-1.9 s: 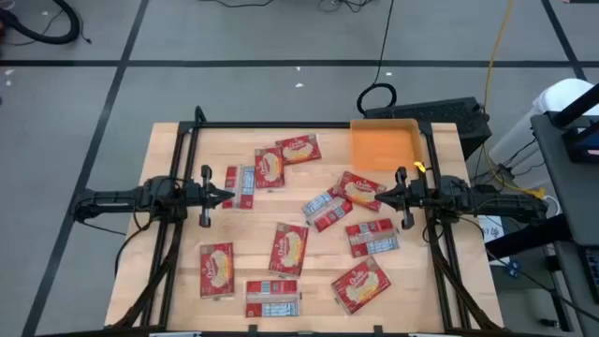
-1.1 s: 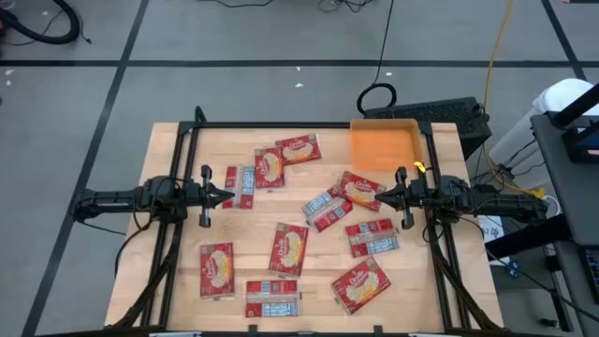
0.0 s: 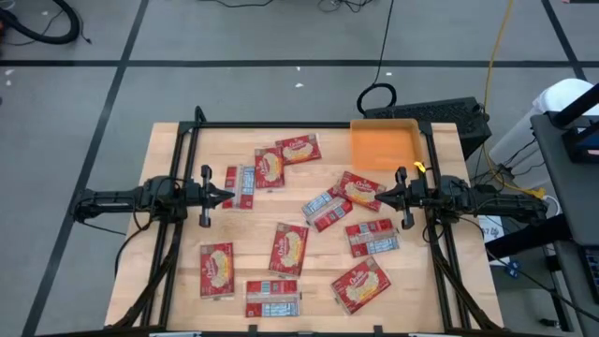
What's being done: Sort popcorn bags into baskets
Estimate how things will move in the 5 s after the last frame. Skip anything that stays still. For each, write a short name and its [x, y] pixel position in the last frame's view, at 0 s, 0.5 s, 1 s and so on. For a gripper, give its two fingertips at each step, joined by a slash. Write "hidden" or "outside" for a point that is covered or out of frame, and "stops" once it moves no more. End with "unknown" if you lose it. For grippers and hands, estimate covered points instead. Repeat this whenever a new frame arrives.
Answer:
robot's left gripper: [235, 196]/[235, 196] [235, 196]/[235, 196] [235, 196]/[235, 196] [235, 196]/[235, 196] [235, 196]/[235, 196] [235, 196]/[235, 196] [234, 194]/[234, 194] [225, 185]/[225, 186] [220, 175]/[220, 175] [255, 209]/[255, 210] [270, 241]/[268, 252]

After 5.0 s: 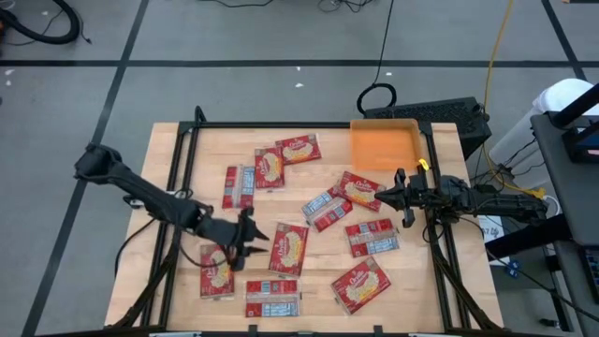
red popcorn bag: [288, 250] [292, 250] [296, 249] [300, 248] [308, 243] [312, 242] [312, 242] [312, 246] [314, 252] [314, 245] [314, 242]
robot's left gripper: [270, 241]/[268, 252] [268, 262]/[268, 277] [273, 266]/[276, 277] [279, 257]/[279, 258] [287, 237]/[287, 237] [290, 231]/[290, 231] [288, 230]/[288, 235] [289, 229]/[290, 245] [295, 233]/[295, 234] [300, 223]/[300, 223] [300, 225]/[300, 225]
robot's right gripper: [373, 199]/[373, 199] [373, 199]/[373, 199] [372, 200]/[372, 200] [370, 199]/[370, 199] [361, 209]/[361, 209] [340, 227]/[341, 218] [329, 235]/[333, 221] [329, 235]/[332, 221] [328, 234]/[330, 220] [324, 238]/[327, 222] [321, 239]/[323, 229]

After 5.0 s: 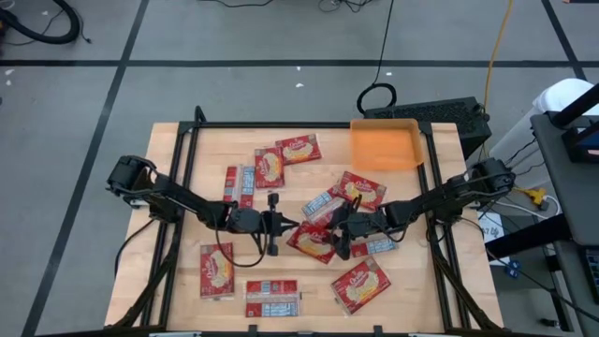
red popcorn bag: [314, 242] [315, 238] [332, 235] [318, 221] [308, 213] [302, 216] [300, 224] [302, 220] [319, 192] [358, 151] [374, 140]
robot's left gripper: [300, 225]/[300, 225] [298, 218]/[300, 227] [290, 230]/[293, 241] [293, 228]/[296, 239] [306, 213]/[307, 230] [306, 220]/[306, 222] [302, 231]/[302, 232] [303, 226]/[303, 228] [300, 203]/[303, 214] [297, 216]/[300, 230] [298, 209]/[301, 224]
robot's right gripper: [321, 239]/[323, 229] [325, 236]/[325, 234] [342, 232]/[342, 231] [333, 216]/[333, 215] [319, 216]/[319, 215] [318, 215]/[319, 212] [323, 230]/[325, 217] [312, 222]/[314, 214] [329, 194]/[330, 193] [366, 156]/[366, 156] [387, 138]/[388, 137]

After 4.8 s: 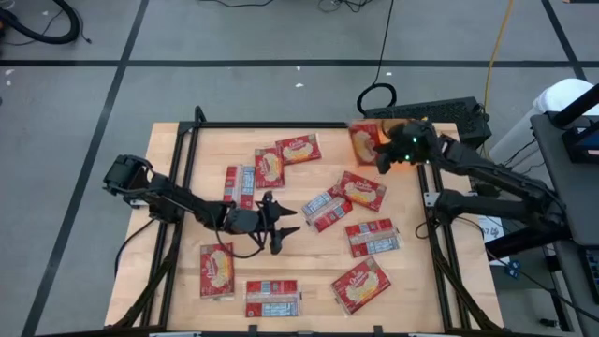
red popcorn bag: [366, 143] [386, 135] [395, 134] [397, 139] [399, 142] stops
robot's right gripper: [375, 147]/[376, 147] [394, 134]/[395, 133] [402, 134]/[403, 134] [401, 141]/[401, 141] [402, 144]/[403, 144] [402, 143]/[403, 143] [402, 143]/[404, 143] [403, 140]/[405, 140] [402, 139]/[407, 138] [401, 138]/[409, 136] [390, 140]/[397, 138]

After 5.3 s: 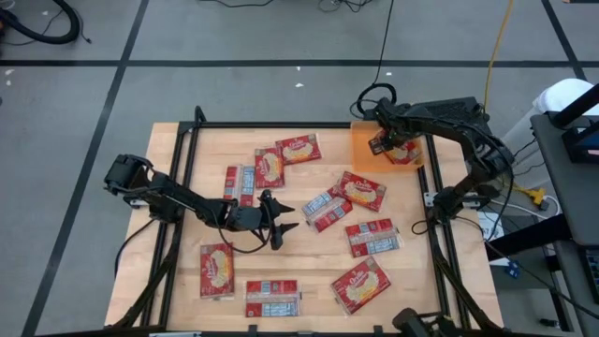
red popcorn bag: [270, 168] [270, 168] [270, 168] [270, 168] [270, 168] [270, 168] [270, 168] [270, 167] [270, 168] [278, 180] [290, 211]
robot's left gripper: [295, 211]/[299, 224] [294, 211]/[298, 225] [293, 213]/[296, 227] [293, 213]/[297, 227] [293, 211]/[297, 224] [284, 202]/[291, 214] [270, 177]/[279, 185] [256, 181]/[266, 197] [268, 183]/[271, 191] [277, 192]/[277, 192] [279, 227]/[279, 227]
robot's right gripper: [388, 146]/[393, 145] [399, 148]/[401, 147] [391, 144]/[394, 144] [390, 148]/[392, 147] [392, 146]/[394, 146] [351, 163]/[352, 162] [334, 206]/[334, 203] [318, 225]/[318, 223] [317, 226]/[317, 224] [317, 215]/[317, 213] [307, 215]/[308, 212]

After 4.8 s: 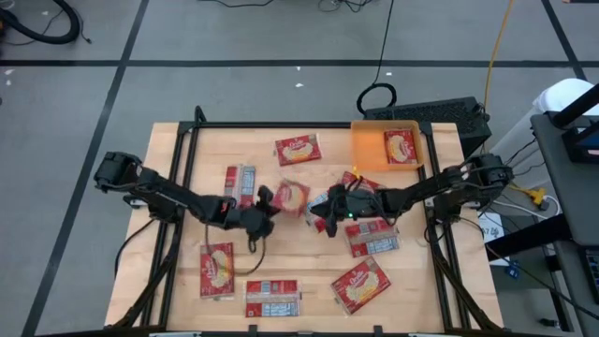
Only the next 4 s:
red popcorn bag: [290, 198] [288, 221] [286, 225] [290, 218] [298, 215] [314, 214] [320, 215] [327, 221] [326, 220]
robot's left gripper: [281, 211]/[281, 211] [280, 235]/[280, 235] [281, 219]/[281, 219] [282, 214]/[282, 214] [274, 196]/[277, 205] [274, 207]/[276, 218] [292, 213]/[290, 222] [309, 215]/[306, 219] [310, 216]/[310, 217]
robot's right gripper: [310, 210]/[311, 209] [307, 218]/[308, 210] [307, 236]/[308, 217] [290, 222]/[294, 211] [297, 212]/[297, 210] [316, 210]/[316, 210] [321, 215]/[321, 214] [323, 219]/[323, 219] [322, 216]/[322, 213]

